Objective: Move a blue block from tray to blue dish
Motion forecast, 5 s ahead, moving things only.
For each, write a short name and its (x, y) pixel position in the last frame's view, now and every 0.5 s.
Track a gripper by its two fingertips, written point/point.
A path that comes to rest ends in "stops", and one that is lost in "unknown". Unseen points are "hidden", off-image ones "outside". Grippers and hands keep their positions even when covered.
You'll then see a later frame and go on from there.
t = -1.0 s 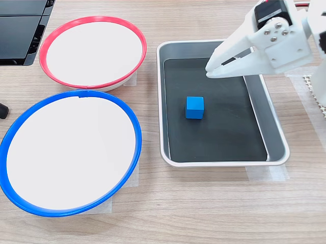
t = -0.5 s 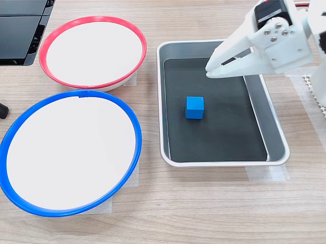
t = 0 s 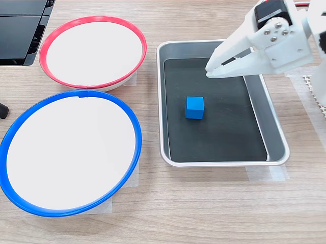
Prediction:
blue block: (195, 108) (195, 108) (195, 108) (206, 115) (213, 119) (213, 117) (186, 126) (141, 144) (96, 161) (78, 168) (78, 168)
white robot gripper: (207, 70)/(207, 76) (196, 73)/(214, 80) (185, 91)/(211, 92) (194, 96)/(208, 95) (200, 112)/(215, 100) (207, 128)/(218, 105) (191, 109)/(194, 91) (153, 75)/(158, 68) (116, 40)/(121, 44) (171, 48)/(172, 54) (204, 64)/(204, 70)

